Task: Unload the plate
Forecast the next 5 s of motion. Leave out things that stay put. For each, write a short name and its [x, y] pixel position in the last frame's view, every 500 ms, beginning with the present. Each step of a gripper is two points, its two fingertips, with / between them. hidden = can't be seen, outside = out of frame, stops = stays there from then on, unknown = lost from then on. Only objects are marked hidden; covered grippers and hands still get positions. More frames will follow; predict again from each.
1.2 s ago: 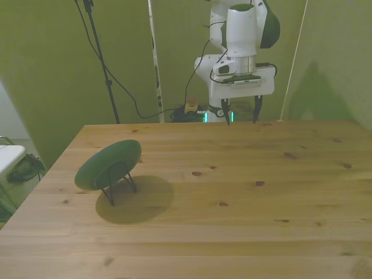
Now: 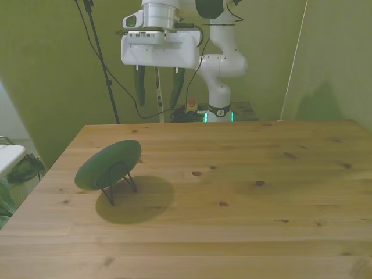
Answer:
green plate: [108, 165] [108, 165] [108, 165] [109, 165] [109, 165] [110, 168] [110, 170] [108, 167] [122, 143] [164, 118] [203, 156]
gripper: [143, 104]/[171, 107] [119, 108]/[144, 106] [115, 132]/[140, 130] [127, 147]/[155, 146] [117, 151]/[143, 152] [123, 155]/[137, 155] [131, 156]/[133, 156] [131, 152]/[131, 152] [136, 127]/[136, 127] [194, 91]/[194, 91] [245, 152]/[245, 152]

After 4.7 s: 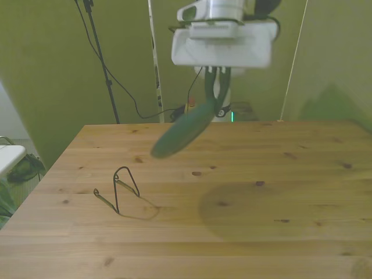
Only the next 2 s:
green plate: [184, 130] [216, 174] [201, 196] [197, 197] [196, 198]
gripper: [215, 113]/[215, 113] [245, 170]/[245, 170] [236, 200]/[236, 200] [230, 205]/[230, 205] [229, 205]/[232, 207]

